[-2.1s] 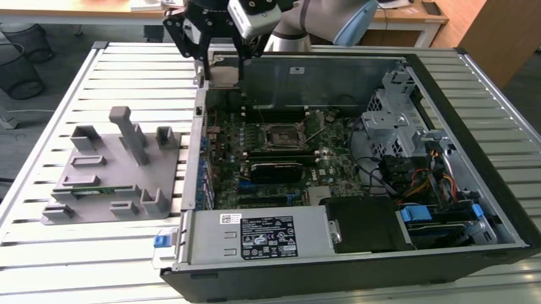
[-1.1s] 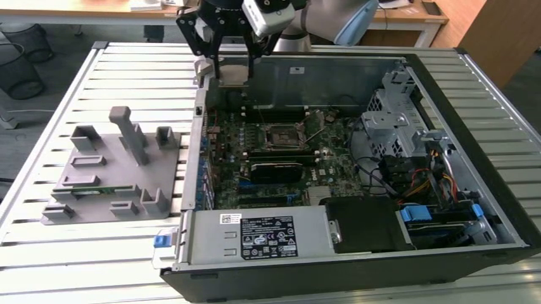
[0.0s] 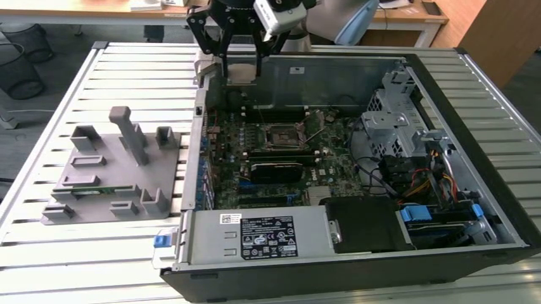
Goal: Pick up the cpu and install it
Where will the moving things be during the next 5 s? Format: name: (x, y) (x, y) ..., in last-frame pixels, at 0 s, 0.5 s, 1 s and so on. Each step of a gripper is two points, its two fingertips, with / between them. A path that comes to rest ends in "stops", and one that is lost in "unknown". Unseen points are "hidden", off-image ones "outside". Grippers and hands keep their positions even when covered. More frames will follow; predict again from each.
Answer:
silver square CPU: (242, 74) (248, 74) (253, 74) (259, 74) (265, 74) (268, 74) stops
gripper: (256, 77)/(229, 77) (261, 77)/(234, 77) (267, 77)/(241, 77) (275, 77)/(248, 77) (279, 77)/(253, 78) (282, 77)/(256, 78) (282, 77)/(256, 78) stops

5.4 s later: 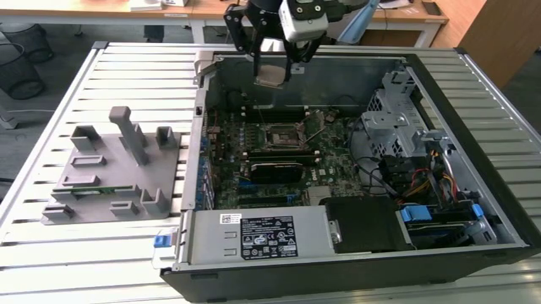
gripper: (285, 82)/(259, 77) (285, 83)/(260, 77) (286, 84)/(261, 77) (286, 85)/(263, 77) (286, 86)/(264, 77) (286, 88)/(265, 77) (286, 89)/(266, 77) (286, 90)/(268, 77) stops

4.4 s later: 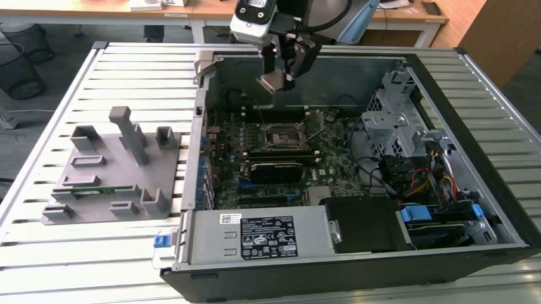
silver square CPU: (276, 81) (276, 82) (276, 82) (276, 83) (277, 83) (277, 84) (276, 84) (275, 85) (275, 87) (276, 92) (276, 95)
gripper: (286, 92)/(270, 78) (286, 93)/(271, 78) (285, 94)/(273, 78) (285, 95)/(274, 78) (284, 95)/(276, 79) (283, 96)/(277, 79) (283, 97)/(277, 80) (279, 99)/(274, 82) (279, 101)/(274, 84) (280, 105)/(276, 88) (280, 108)/(276, 91)

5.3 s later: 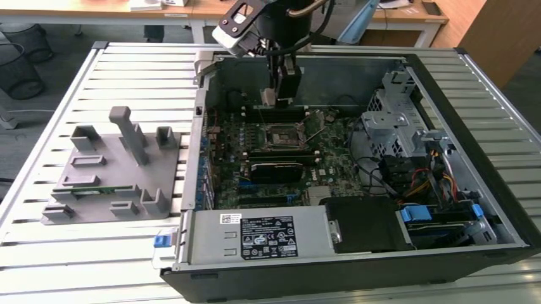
silver square CPU: (276, 97) (278, 98) (279, 100) (280, 101) (282, 102) (283, 104) (283, 106) stops
gripper: (280, 110)/(276, 93) (281, 112)/(276, 95) (284, 114)/(279, 97) (286, 115)/(281, 98) (286, 115)/(281, 99) (286, 118)/(281, 101) (286, 120)/(281, 104) stops

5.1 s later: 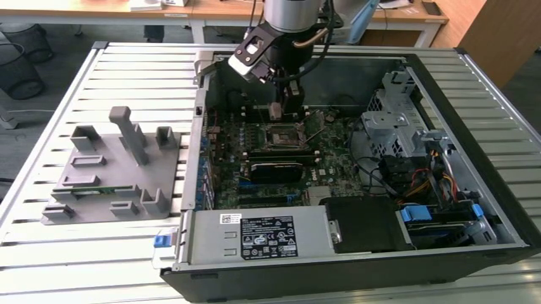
gripper: (285, 123)/(281, 107) (285, 124)/(281, 108) (285, 124)/(281, 109) (285, 124)/(281, 109) (285, 125)/(281, 110) (285, 127)/(281, 111) (285, 128)/(281, 112) (285, 129)/(281, 113) (285, 130)/(281, 115) stops

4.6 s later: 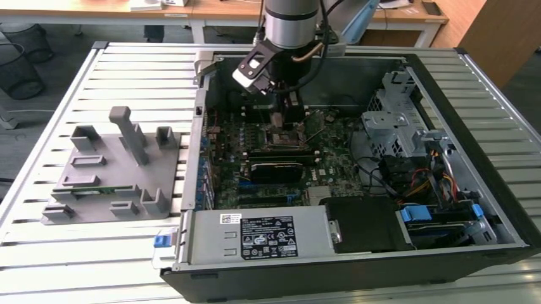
silver square CPU: (284, 119) (284, 121) (284, 123) (284, 125) (284, 126) (284, 127) (284, 127) stops
gripper: (286, 131)/(282, 116) (287, 133)/(283, 118) (286, 135)/(283, 120) (286, 136)/(282, 121) (286, 137)/(282, 122) (286, 138)/(282, 123) (286, 138)/(282, 124) stops

